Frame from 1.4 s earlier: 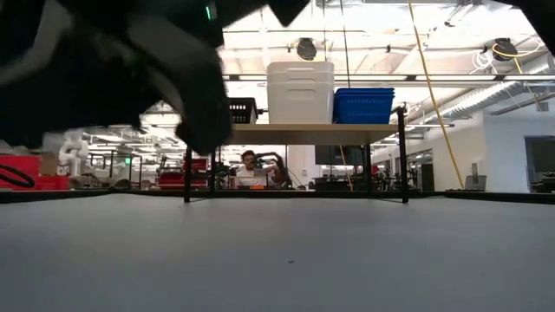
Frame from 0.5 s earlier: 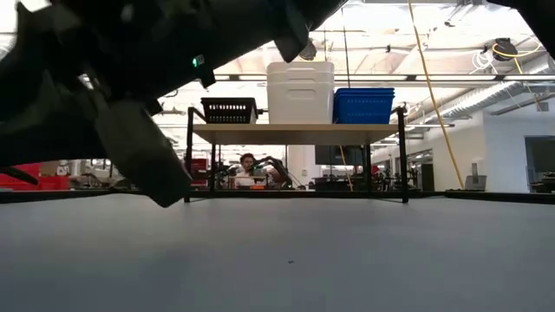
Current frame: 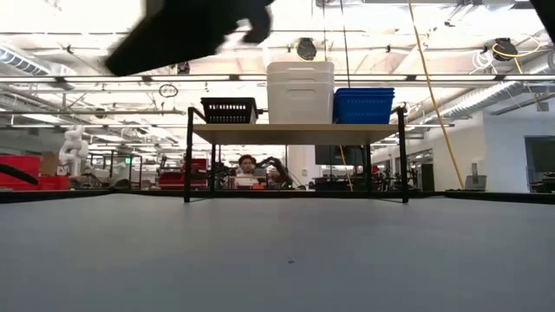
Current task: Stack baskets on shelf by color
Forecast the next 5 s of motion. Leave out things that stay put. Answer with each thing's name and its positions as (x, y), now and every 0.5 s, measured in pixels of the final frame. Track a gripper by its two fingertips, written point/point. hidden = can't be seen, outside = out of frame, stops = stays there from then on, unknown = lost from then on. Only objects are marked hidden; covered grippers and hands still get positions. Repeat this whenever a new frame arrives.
robot's right gripper: (98, 61)/(97, 59) (306, 22)/(304, 26) (408, 36)/(403, 42) (390, 37)/(386, 43) (384, 55)/(381, 61) (387, 45)/(383, 51) (388, 52)/(384, 59) (391, 67)/(387, 73) (388, 72)/(385, 78) (389, 80)/(386, 86) (391, 88)/(387, 94)

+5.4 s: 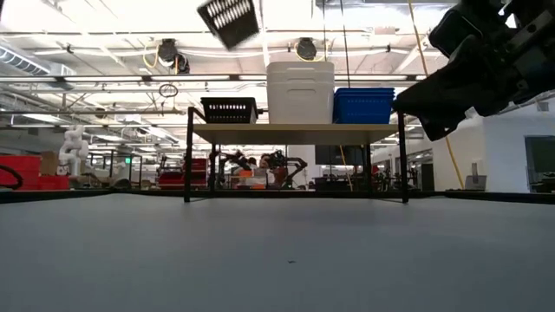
black perforated plastic basket: (230, 19) (231, 65) (231, 98) (230, 108) stops
robot's left gripper: outside (231, 67)/(230, 67) (231, 76)/(230, 76) (218, 74)/(219, 74) (231, 14)/(233, 10) (202, 39)/(203, 35) (171, 76)/(170, 70) (159, 102)/(157, 95) (154, 73)/(144, 62) (152, 70)/(143, 59) (138, 142)/(131, 134)
robot's right gripper: (392, 90)/(388, 96) (402, 125)/(399, 129) (403, 127)/(399, 131) (402, 124)/(399, 128) outside outside outside (445, 18)/(441, 22) (432, 63)/(429, 66) (426, 74)/(424, 76) (426, 73)/(424, 74)

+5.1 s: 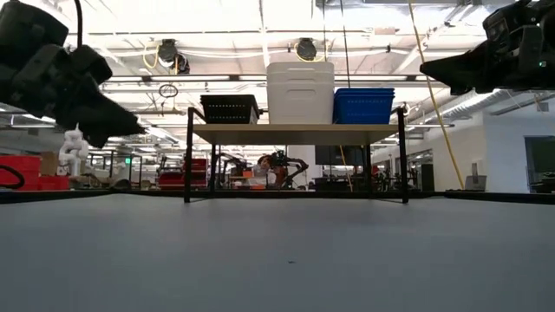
robot's left gripper: (142, 132)/(136, 123) (149, 85)/(139, 76) (140, 82)/(131, 76) (143, 98)/(135, 94) stops

